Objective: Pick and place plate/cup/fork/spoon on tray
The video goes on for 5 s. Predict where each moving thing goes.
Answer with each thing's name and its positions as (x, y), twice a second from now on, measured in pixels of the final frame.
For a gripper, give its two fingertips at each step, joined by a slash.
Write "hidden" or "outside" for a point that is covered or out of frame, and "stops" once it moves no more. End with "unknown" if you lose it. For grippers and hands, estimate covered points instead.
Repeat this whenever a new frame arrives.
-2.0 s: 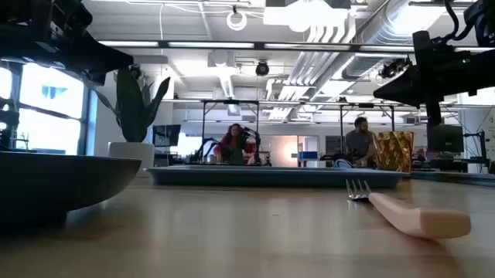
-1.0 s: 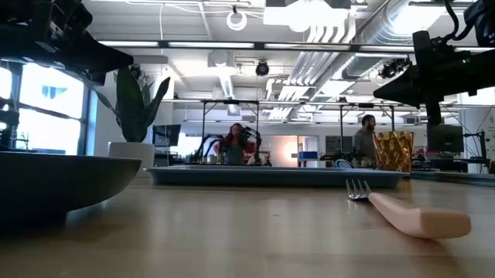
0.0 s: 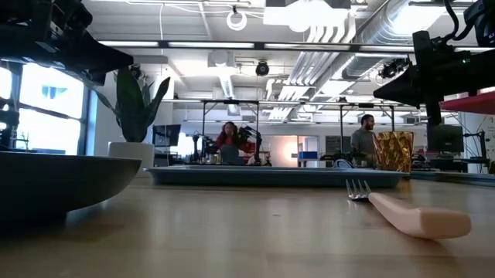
robot's right gripper: (374, 94)/(374, 94) (374, 94)/(374, 94) (374, 94)/(374, 94) (374, 94)/(374, 94) (373, 93)/(373, 93) (373, 92)/(373, 92) (375, 61)/(375, 61) (378, 34)/(378, 34) (385, 25)/(385, 25) (386, 19)/(386, 19) (381, 51)/(387, 53)

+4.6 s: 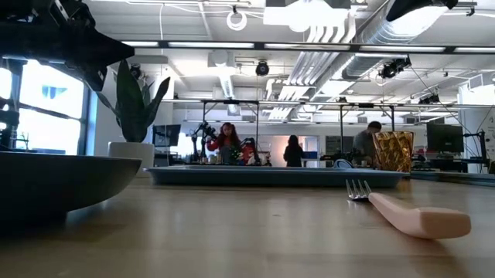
amber faceted cup: (394, 152) (394, 152) (394, 152) (394, 152) (394, 152) (393, 152) (393, 145) (362, 115) (311, 73) (276, 67) (271, 91)
robot's left gripper: (135, 53)/(135, 53) (135, 53)/(135, 53) (135, 54)/(135, 53) (135, 54)/(135, 53) (137, 56)/(137, 56) (137, 56)/(137, 56) (137, 56)/(137, 56) (136, 59)/(136, 59) (135, 64)/(135, 64) (135, 66)/(135, 66) (134, 69)/(134, 68)
robot's right gripper: (385, 23)/(386, 23) (380, 59)/(387, 60) (374, 98)/(381, 99) (376, 126)/(382, 126) (376, 141)/(382, 140) (379, 143)/(380, 143) (384, 137)/(384, 137) (348, 99)/(348, 99) (302, 51)/(302, 51) (274, 44)/(274, 44) (288, 92)/(288, 92)

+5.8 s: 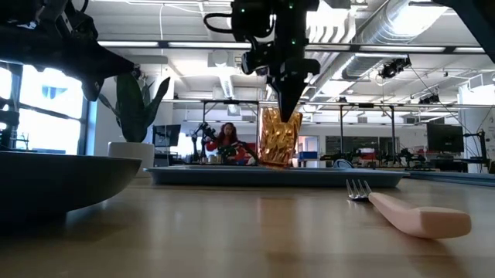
robot's left gripper: (134, 69)/(134, 68) (134, 69)/(134, 69) (134, 71)/(134, 71) (134, 69)/(134, 69) (141, 37)/(141, 37) (166, 22)/(166, 22) (192, 6)/(193, 2) (216, 21)/(219, 17) (240, 40)/(245, 35) (253, 85)/(258, 82) (256, 115)/(263, 112)
robot's right gripper: (284, 122)/(284, 122) (286, 130)/(286, 130) (287, 130)/(286, 130) (286, 122)/(285, 122) (283, 99)/(283, 99) (275, 84)/(276, 83) (276, 50)/(279, 50) (288, 13)/(292, 15) (292, 16)/(295, 18) (294, 27)/(298, 29) (297, 31)/(301, 32)

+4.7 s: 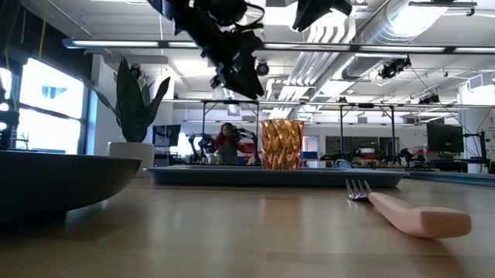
amber faceted cup: (282, 146) (282, 146) (282, 146) (275, 145) (274, 144) (266, 140) (247, 132) (227, 124) (220, 130) (216, 139) (211, 148)
robot's left gripper: (256, 100)/(261, 97) (258, 119)/(265, 115) (259, 128)/(267, 125) (258, 138)/(265, 135) (263, 135)/(263, 135) (260, 128)/(260, 128) (240, 111)/(240, 111) (217, 110)/(217, 110) (208, 117)/(208, 117) (205, 132)/(205, 132) (202, 136)/(203, 136)

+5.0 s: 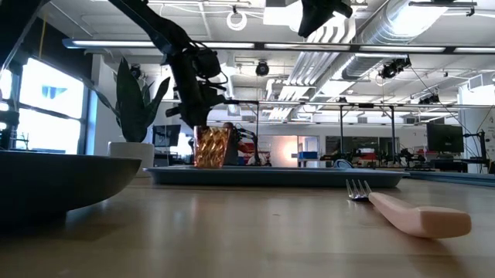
robot's left gripper: (202, 136)/(203, 136) (201, 136)/(204, 136) (201, 134)/(206, 133) (201, 126)/(207, 125) (202, 94)/(207, 92) (210, 53)/(214, 48) (221, 33)/(223, 25) (223, 23)/(225, 14) (224, 18)/(226, 8) (223, 15)/(226, 4) (224, 8)/outside
robot's right gripper: (300, 35)/(303, 37) (300, 36)/(303, 37) (300, 36)/(303, 37) (300, 35)/(303, 37) (298, 31)/(301, 34) (317, 19)/(321, 23) outside outside outside outside outside

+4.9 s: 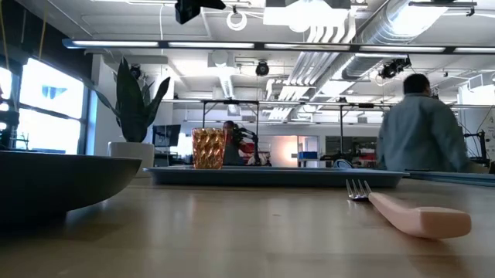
spoon with peach handle: hidden hidden hidden hidden hidden hidden (451, 146) (410, 134) (369, 121) (346, 125) (351, 154)
robot's left gripper: (224, 9)/outside (224, 8)/outside (224, 7)/outside (224, 12)/(227, 1) (224, 12)/(227, 2) (224, 12)/(227, 2) (226, 16)/(230, 6) (227, 17)/(229, 10) (223, 27)/(225, 21) (218, 37)/(222, 32) (217, 40)/(220, 36)
robot's right gripper: outside outside outside outside outside outside (450, 138)/(454, 141) (340, 107)/(342, 109) (327, 104)/(329, 105) (345, 130)/(346, 131) (349, 159)/(351, 159)

